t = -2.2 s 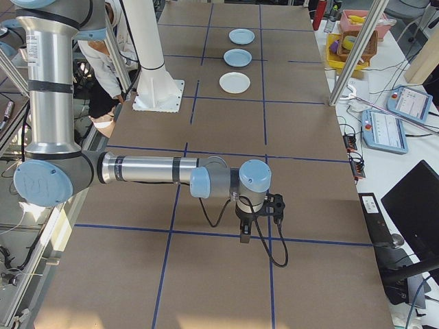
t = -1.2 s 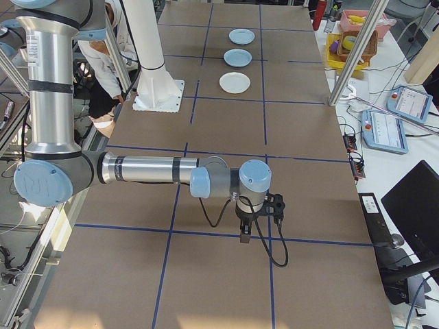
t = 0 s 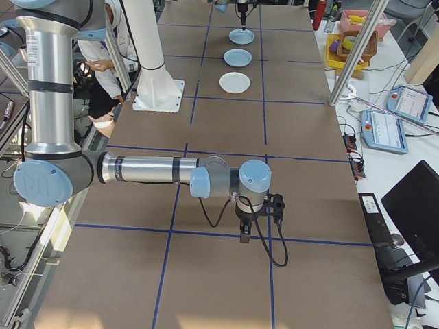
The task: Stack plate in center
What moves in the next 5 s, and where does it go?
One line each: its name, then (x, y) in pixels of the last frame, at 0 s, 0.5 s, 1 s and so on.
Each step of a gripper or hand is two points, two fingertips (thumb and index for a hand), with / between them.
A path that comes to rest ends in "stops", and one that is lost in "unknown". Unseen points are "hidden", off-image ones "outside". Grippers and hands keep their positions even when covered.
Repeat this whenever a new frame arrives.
light blue plate: (241, 36) (241, 37) (241, 37) (242, 39) (244, 42) (245, 45) (242, 50) (238, 55) stops
left gripper: (244, 31)/(244, 28) (242, 31)/(242, 29) (241, 32)/(241, 31) (241, 34)/(241, 33) (242, 37)/(242, 36) (243, 39)/(242, 38) (241, 41)/(240, 40) (239, 43)/(237, 41) (237, 51)/(236, 49) (236, 62)/(234, 60) (234, 73)/(232, 70)
bystander's hand: (91, 62)/(88, 65) (93, 60)/(89, 64) (94, 59)/(91, 62) (96, 68)/(93, 72) (98, 81)/(95, 85) (100, 91)/(98, 95) stops

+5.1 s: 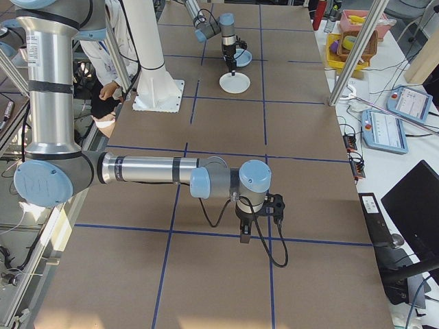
white plate: (235, 83) (234, 83) (233, 82) (235, 71) (237, 60) (239, 51) (238, 54) stops
left gripper: (233, 76)/(232, 73) (231, 76)/(230, 74) (229, 74)/(229, 73) (232, 63)/(232, 62) (236, 53)/(236, 51) (239, 43)/(239, 42) (238, 44)/(238, 41) (238, 44)/(238, 41) (245, 23)/(244, 21) (249, 10)/(248, 8) outside
bystander's hand: (102, 91)/(100, 97) (101, 90)/(99, 95) (100, 90)/(98, 94) (100, 90)/(98, 94) (100, 89)/(97, 93) (99, 89)/(97, 93) (98, 86)/(96, 90) (97, 83)/(95, 87) (101, 63)/(102, 67) (102, 51)/(105, 56) (97, 57)/(96, 63)

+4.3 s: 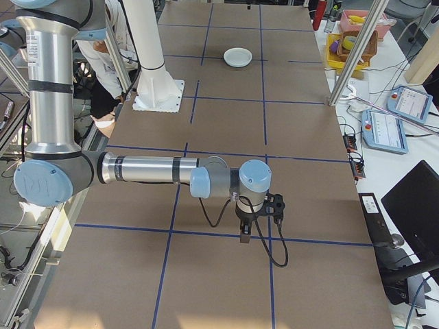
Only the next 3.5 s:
bystander's hand: (104, 49)/(108, 54) (99, 55)/(99, 60) (96, 63)/(94, 68) (99, 75)/(96, 79) (101, 87)/(97, 90) stops

